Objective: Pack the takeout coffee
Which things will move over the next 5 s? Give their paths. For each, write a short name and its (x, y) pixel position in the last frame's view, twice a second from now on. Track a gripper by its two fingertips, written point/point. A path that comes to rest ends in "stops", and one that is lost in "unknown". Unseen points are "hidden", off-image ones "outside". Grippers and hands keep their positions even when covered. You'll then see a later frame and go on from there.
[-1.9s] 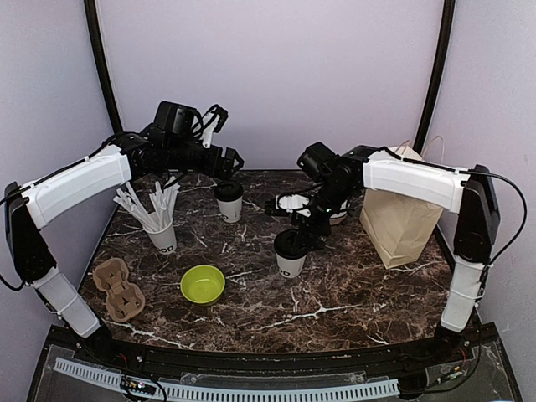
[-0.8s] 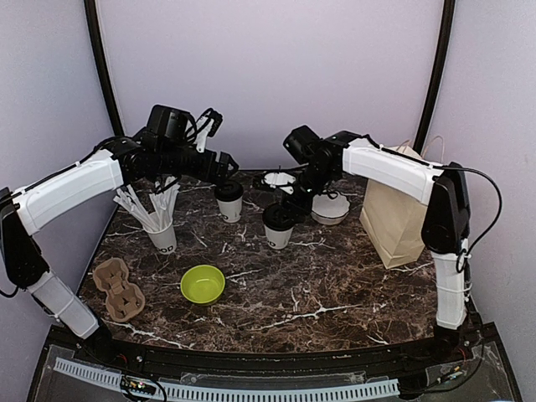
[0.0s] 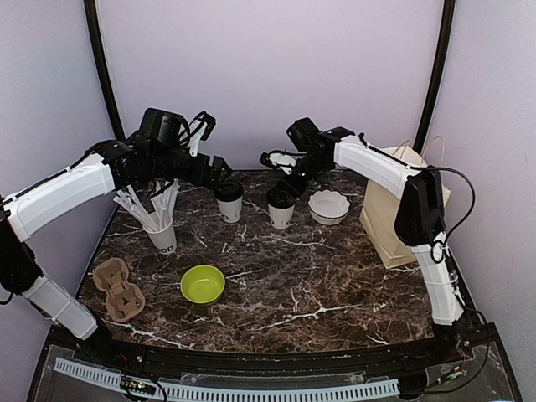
cream paper bag with handles: (403, 205) (403, 205) (403, 205) (403, 205) (403, 205) (401, 206) (401, 206) (397, 207) (365, 207) (347, 219) (343, 227)
robot's left gripper: (201, 163)/(230, 172) (204, 165)/(232, 174) (212, 169)/(239, 178) (222, 171)/(246, 179) (232, 174)/(252, 181) (228, 187)/(245, 197) (226, 181)/(242, 192) (227, 176)/(244, 187) (236, 168)/(252, 178) (267, 181)/(286, 189) (252, 203)/(272, 206)
robot's right gripper: (275, 203)/(290, 184) (313, 137)/(326, 114) (397, 138)/(418, 123) (422, 134)/(445, 125) (451, 164)/(472, 165) (429, 251)/(444, 248) (423, 250)/(437, 243) (429, 242)/(440, 236) (403, 255)/(412, 243) (403, 249)/(412, 239) (393, 227)/(403, 219)

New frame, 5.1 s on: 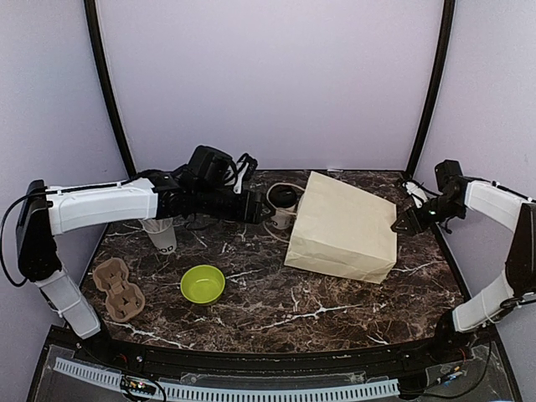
cream paper bag with handles: (343, 229) (344, 225) (344, 226) (347, 223) (333, 223) (315, 225) (298, 226) (272, 234) (252, 233) (248, 233) (247, 233)
robot's left gripper: (254, 211)/(274, 212) (252, 220)/(273, 216) (275, 214)/(277, 214) (300, 186)/(300, 186) (293, 176)/(293, 177) (298, 159)/(300, 159) (280, 170)/(282, 170) (237, 171)/(240, 171) (221, 163)/(238, 163) (209, 193)/(228, 191) (223, 199)/(226, 199)
robot's right gripper: (393, 228)/(403, 220) (394, 232)/(405, 224) (394, 232)/(406, 224) (416, 210)/(433, 203) (409, 206)/(424, 200) (383, 220)/(392, 206) (357, 235)/(361, 216) (354, 223)/(354, 202) (353, 224)/(353, 203) stops

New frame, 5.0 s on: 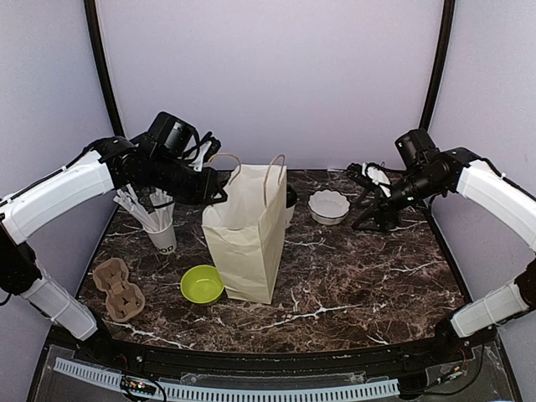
cream paper bag with handles: (247, 233) (279, 210) (284, 213) (292, 213) stops
brown cardboard cup carrier: (119, 290) (119, 290) (119, 290) (119, 290) (119, 290) (119, 290) (119, 290) (119, 290) (117, 284) (107, 210) (178, 95)
robot's left gripper: (225, 199)/(226, 199) (251, 171)/(251, 171) (270, 171)/(270, 172) (267, 166)/(275, 172) (200, 144)/(218, 151) (154, 259)/(173, 261) (138, 293)/(160, 292) (142, 300)/(149, 299) (140, 290)/(142, 289) (114, 200)/(115, 200) (161, 111)/(163, 111)
robot's right gripper: (353, 227)/(356, 207) (365, 211)/(370, 194) (377, 221)/(383, 205) (377, 225)/(382, 209) (374, 223)/(379, 206) (373, 219)/(377, 203) (373, 219)/(377, 203) (371, 221)/(373, 206) (369, 214)/(370, 199) (368, 206)/(368, 191) (369, 190)/(373, 180)

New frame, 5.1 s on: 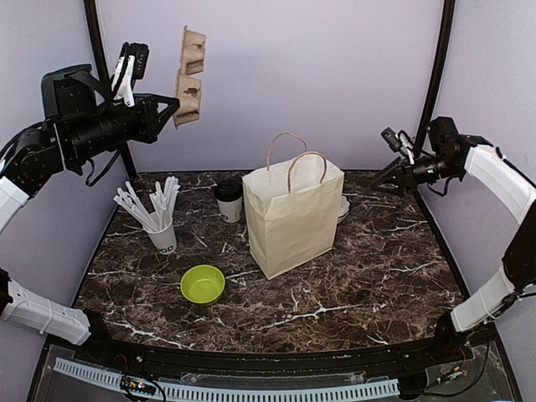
brown cardboard cup carrier: (190, 77) (334, 145) (378, 251) (387, 266) (388, 272) (386, 275) (385, 275) (386, 275) (387, 272) (387, 255) (382, 188)
robot's left gripper: (178, 103)/(180, 103) (322, 197)/(323, 199) (342, 284)/(342, 285) (361, 275)/(358, 295) (367, 247)/(369, 276) (335, 275)/(338, 303) (322, 266)/(329, 293) (315, 266)/(323, 292) (313, 266)/(321, 292) (305, 238)/(316, 267) (237, 111)/(259, 128)
robot's right gripper: (373, 186)/(377, 178) (417, 166)/(427, 166) (436, 149)/(450, 144) (427, 187)/(439, 179) (401, 257)/(403, 234) (394, 275)/(389, 256) (390, 277)/(385, 260) (388, 279)/(384, 266) (387, 278)/(385, 269) (386, 257)/(385, 249) (393, 178)/(394, 170)

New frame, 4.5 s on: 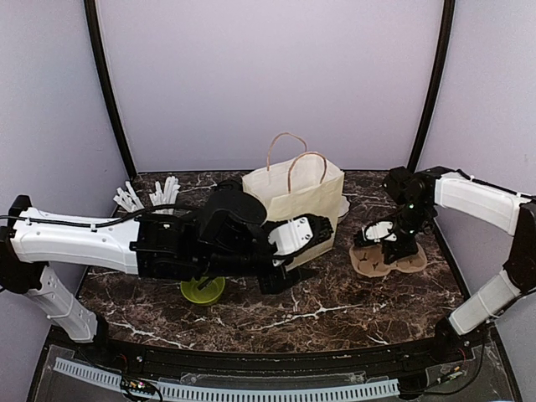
cream paper bag with handles: (292, 214) (292, 214) (292, 214) (295, 214) (295, 215) (291, 214) (298, 216) (308, 226) (313, 234) (325, 247) (326, 249)
brown cardboard cup carrier: (388, 259) (383, 193) (376, 128) (343, 102) (338, 107) (338, 107) (337, 107) (333, 109) (317, 153) (322, 187) (326, 193)
robot's left gripper: (307, 244)/(316, 272) (237, 112)/(259, 130) (268, 152)/(283, 164) (280, 158)/(284, 161) (281, 162)/(282, 163) (269, 157)/(280, 164) (277, 175)/(277, 175) (287, 181)/(288, 181) (293, 187)/(294, 187) (297, 189)/(302, 195) (287, 175)/(295, 182)
robot's right gripper: (387, 261)/(385, 253) (393, 184)/(394, 176) (373, 131)/(376, 122) (351, 108)/(350, 97) (346, 113)/(345, 103) (346, 113)/(345, 103) (346, 114)/(344, 103) (343, 116)/(340, 105) (327, 156)/(323, 146) (325, 181)/(320, 171) (325, 191)/(321, 181)

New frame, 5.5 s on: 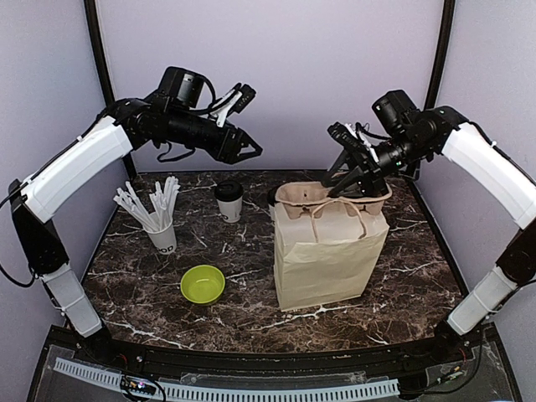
brown cardboard cup carrier: (332, 199) (330, 197) (324, 187) (331, 186) (333, 195) (332, 195) (332, 190) (329, 192) (328, 197) (327, 202) (327, 206)
robot's left gripper: (249, 144)/(261, 153) (255, 178)/(259, 193) (284, 174)/(283, 194) (299, 189)/(301, 210) (299, 194)/(301, 206) (308, 201)/(309, 212) (306, 199)/(308, 208) (304, 201)/(306, 206) (304, 215)/(305, 220) (297, 218)/(297, 223) (296, 217)/(297, 223)
robot's right gripper: (329, 197)/(323, 184) (333, 191)/(325, 174) (340, 176)/(332, 156) (361, 173)/(356, 153) (371, 220)/(364, 199) (376, 210)/(368, 186) (376, 229)/(367, 204) (352, 229)/(341, 205) (365, 237)/(348, 211) (376, 207)/(364, 180) (369, 187)/(365, 163)

